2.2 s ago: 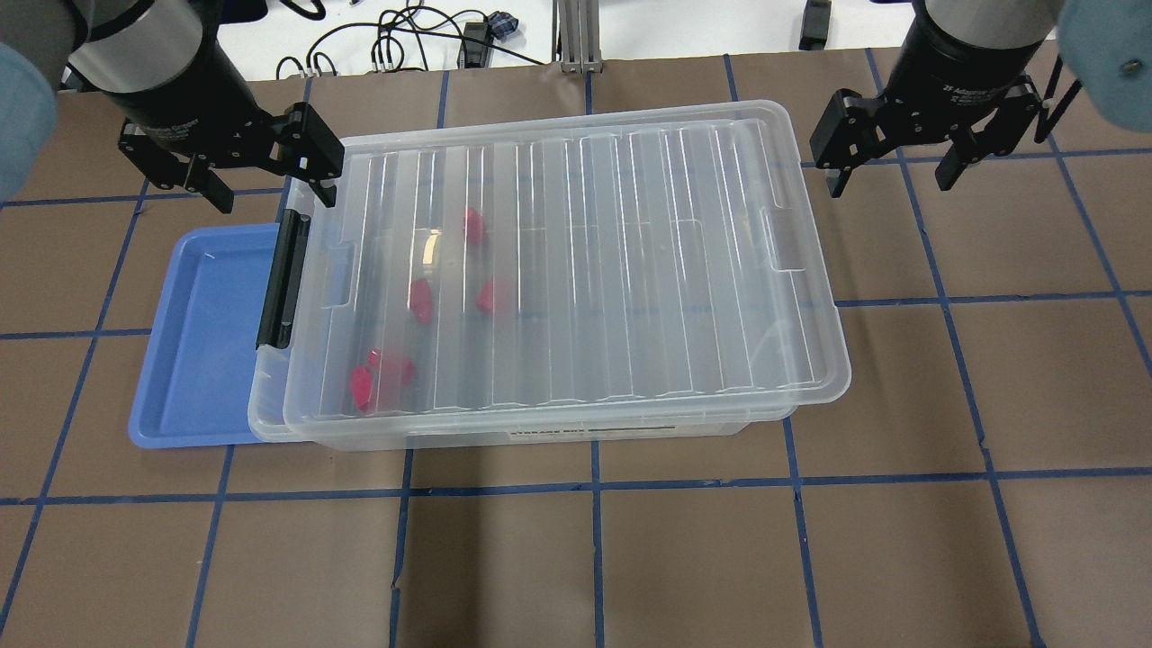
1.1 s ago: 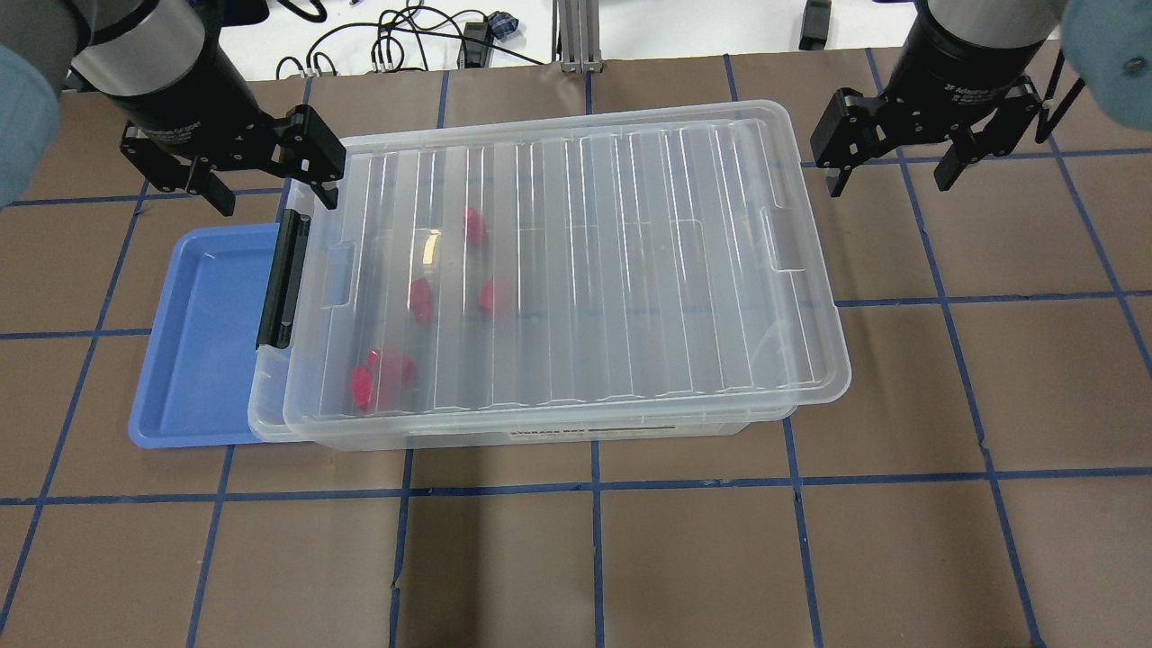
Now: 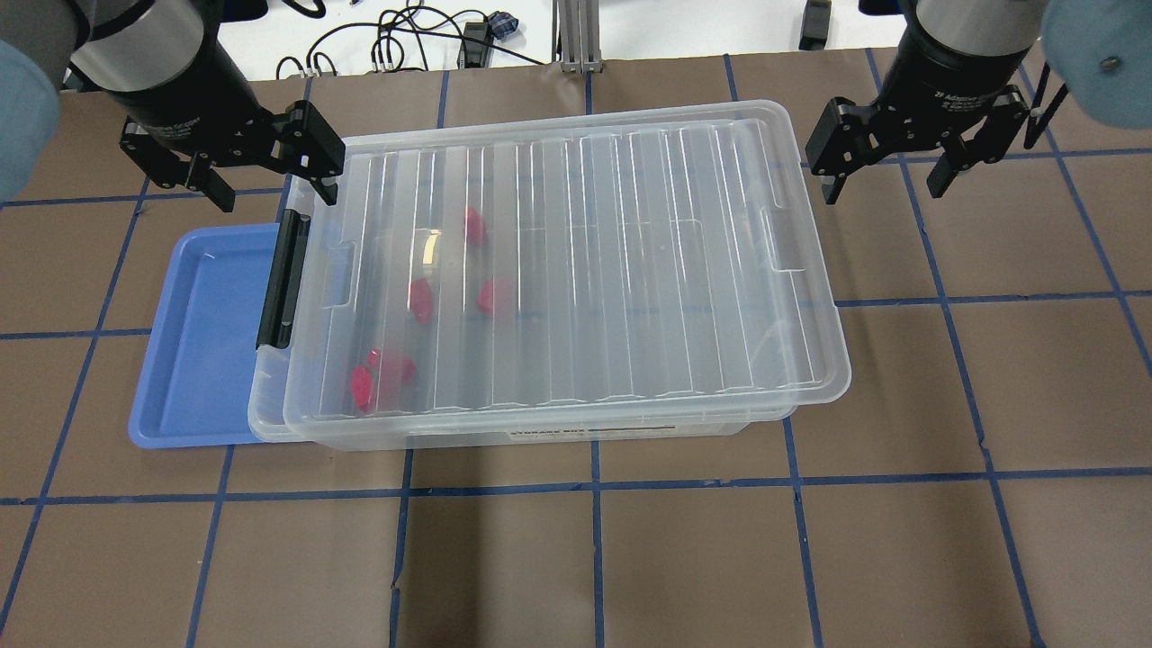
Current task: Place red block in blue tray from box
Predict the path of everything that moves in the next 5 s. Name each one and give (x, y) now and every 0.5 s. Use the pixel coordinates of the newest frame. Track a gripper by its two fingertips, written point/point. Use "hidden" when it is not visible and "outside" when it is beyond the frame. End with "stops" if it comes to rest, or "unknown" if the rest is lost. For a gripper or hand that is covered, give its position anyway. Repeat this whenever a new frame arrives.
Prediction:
clear plastic box lid: (562, 266) (562, 266) (562, 266) (562, 266) (577, 264) (600, 261) (611, 261) (619, 261) (637, 261) (662, 261) (697, 259)
robot's right gripper: (831, 196)/(928, 190) (808, 184)/(894, 179) (792, 195)/(871, 191) (787, 212)/(862, 208) (794, 215)/(869, 211) (829, 209)/(906, 206) (842, 204)/(920, 200) (847, 204)/(926, 198) (870, 203)/(949, 198) (894, 206)/(974, 197) (927, 206)/(1007, 194)

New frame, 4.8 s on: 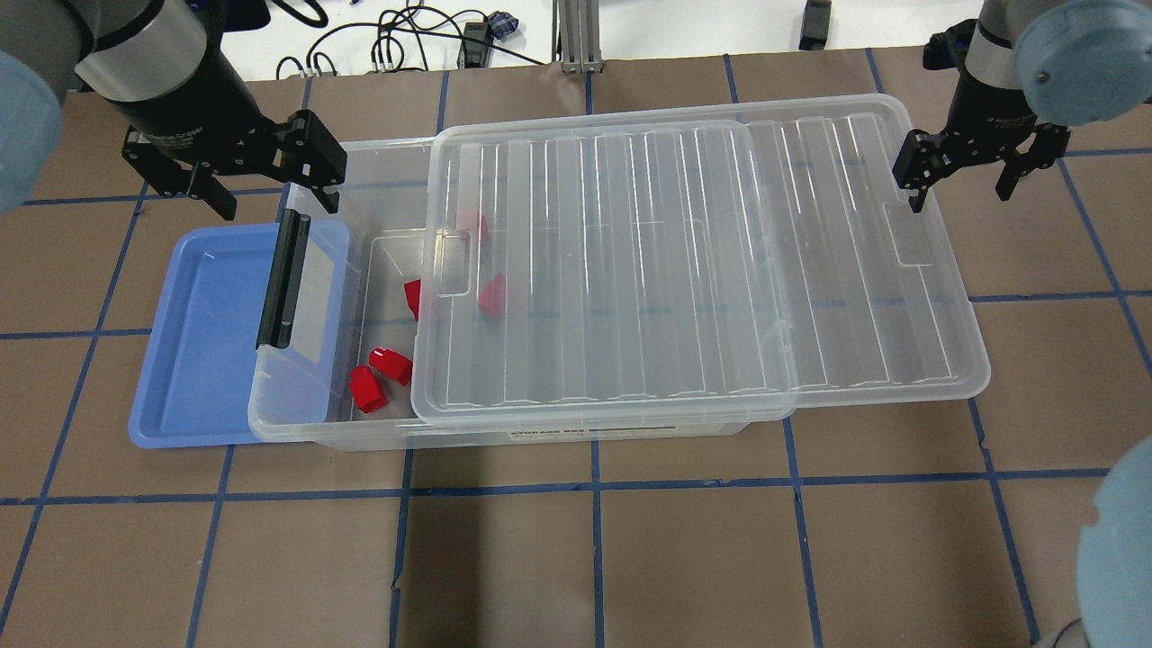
clear plastic box lid: (686, 259) (718, 259) (729, 259) stops
robot's left gripper: (238, 212)/(332, 204) (238, 212)/(332, 205) (238, 212)/(332, 205) (243, 213)/(337, 206) (290, 223)/(372, 216) (338, 276)/(408, 261) (362, 287)/(428, 273) (372, 294)/(435, 284) (379, 297)/(439, 288) (397, 304)/(437, 298) (402, 299)/(425, 295)
robot's right gripper: (918, 206)/(998, 195) (952, 206)/(1032, 193) (965, 206)/(1045, 193) (979, 173)/(1065, 159) (989, 145)/(1083, 128) (972, 146)/(1063, 133) (973, 143)/(1065, 131) (972, 151)/(1063, 139) stops

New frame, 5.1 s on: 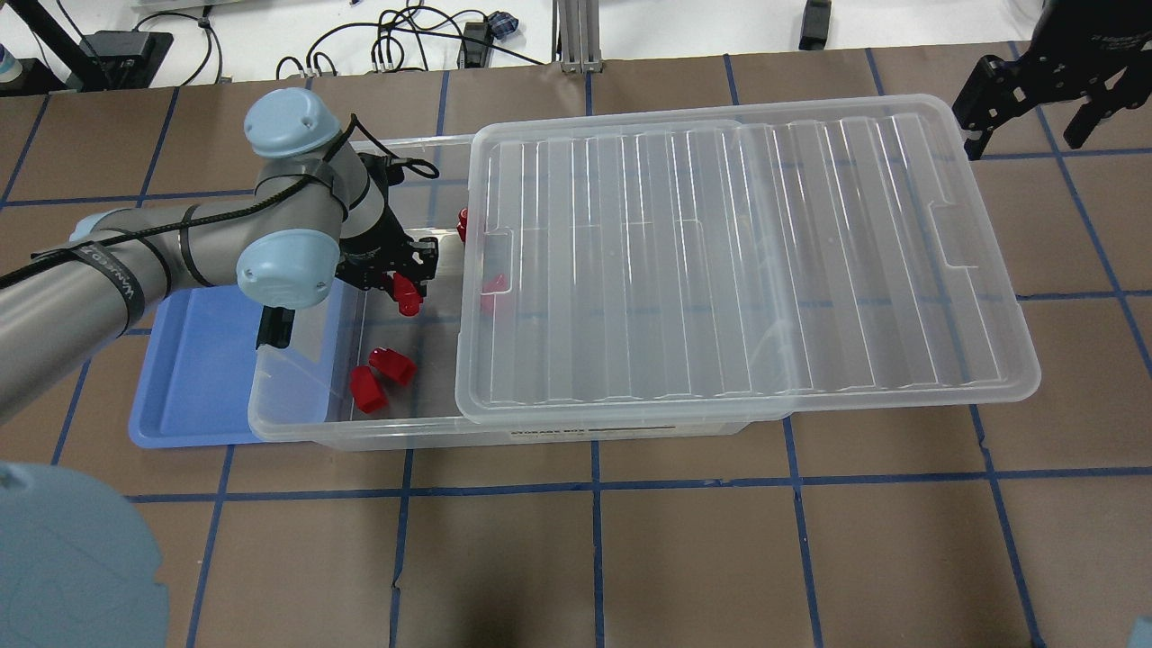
red block: (405, 293) (378, 258) (284, 239) (223, 257) (222, 299) (225, 328) (238, 328) stops
robot's left gripper: (399, 295)/(422, 291) (377, 265)/(402, 260) (288, 232)/(316, 227) (176, 258)/(202, 255) (206, 314)/(228, 312) (211, 321)/(239, 318) (160, 265)/(226, 260) (212, 192)/(296, 190) (226, 184)/(318, 185) stops
robot's right gripper: (974, 153)/(1067, 142) (975, 150)/(1069, 139) (975, 149)/(1069, 138) (972, 148)/(1066, 138) (971, 147)/(1065, 137) (971, 144)/(1065, 133) (971, 147)/(1065, 137) (980, 173)/(1072, 162) (1017, 191)/(1110, 182) (1031, 209)/(1123, 204) (1017, 236)/(1105, 232)

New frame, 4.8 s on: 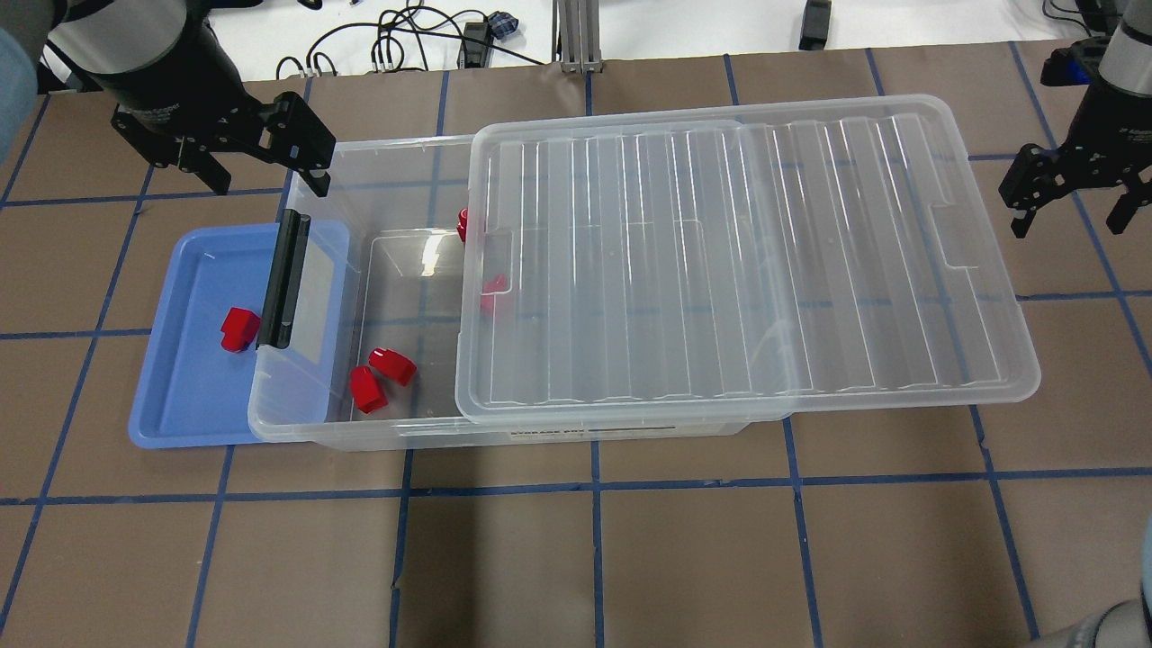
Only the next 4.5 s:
clear plastic box lid: (731, 259) (731, 259) (717, 259) (679, 260) (617, 264) (568, 266) (554, 266) stops
robot's right gripper: (1022, 229)/(1111, 226) (1009, 239)/(1096, 236) (990, 237)/(1075, 237) (947, 230)/(1030, 234) (882, 228)/(964, 234) (829, 231)/(909, 240) (814, 232)/(892, 242) (818, 213)/(899, 222) (855, 129)/(947, 140) (831, 161)/(929, 169)

